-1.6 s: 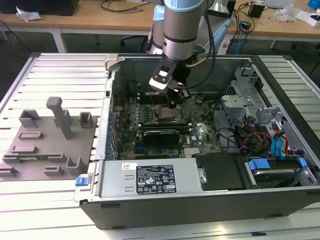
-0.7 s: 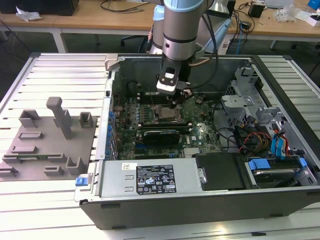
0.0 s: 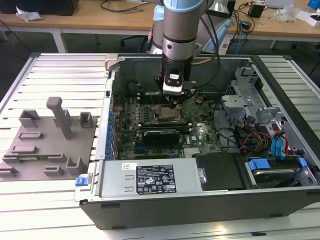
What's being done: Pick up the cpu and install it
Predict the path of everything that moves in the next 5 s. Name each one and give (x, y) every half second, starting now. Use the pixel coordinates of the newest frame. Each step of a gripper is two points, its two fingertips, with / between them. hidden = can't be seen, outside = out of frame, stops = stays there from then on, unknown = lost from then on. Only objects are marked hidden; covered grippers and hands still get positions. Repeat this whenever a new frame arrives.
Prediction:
gripper: (172, 113)/(172, 113) (172, 113)/(172, 113) (172, 113)/(172, 113) (172, 113)/(172, 113) (172, 113)/(172, 113) (172, 113)/(172, 113) (172, 114)/(172, 114) (171, 115)/(171, 115) (169, 116)/(168, 116) (163, 116)/(163, 116) (161, 117)/(161, 117)

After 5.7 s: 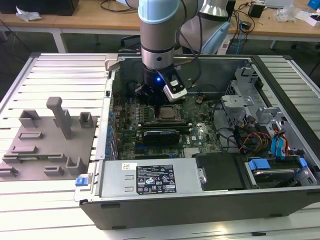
gripper: (157, 119)/(157, 119) (156, 120)/(156, 120) (156, 120)/(156, 120) (156, 120)/(156, 120) (156, 118)/(156, 118) (157, 113)/(157, 113) (157, 112)/(157, 112) (163, 111)/(162, 111) (168, 111)/(167, 111) stops

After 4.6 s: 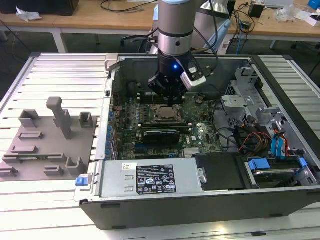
gripper: (170, 111)/(170, 111) (170, 111)/(170, 111) (170, 111)/(170, 111) (170, 111)/(170, 111) (170, 111)/(169, 111) (169, 111)/(168, 111) (167, 111)/(167, 111) (166, 111)/(166, 111) (166, 111)/(165, 111) (162, 111)/(161, 111) (160, 111)/(159, 111)

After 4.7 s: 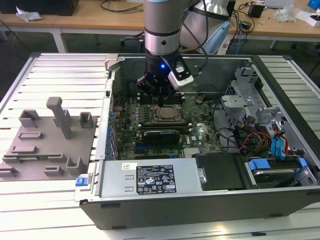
gripper: (160, 111)/(160, 111) (160, 111)/(159, 111) (160, 111)/(159, 111) (160, 110)/(159, 110) (159, 110)/(159, 110) (154, 110)/(154, 110) (150, 110)/(150, 110) (148, 109)/(148, 109) (148, 106)/(148, 106) stops

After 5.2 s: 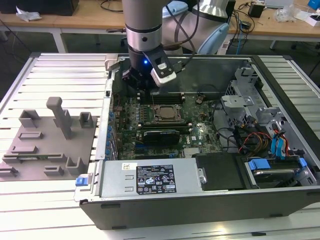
thin metal CPU socket lever: (153, 98) (153, 98) (153, 98) (153, 98) (155, 98) (163, 100) stops
gripper: (148, 104)/(148, 104) (148, 101)/(148, 101) (148, 97)/(147, 97) (148, 96)/(148, 96) (153, 96)/(153, 96) (157, 96)/(157, 96) (163, 96)/(162, 96) (167, 97)/(167, 97) (167, 97)/(167, 97) (167, 98)/(167, 98) (168, 100)/(167, 100)

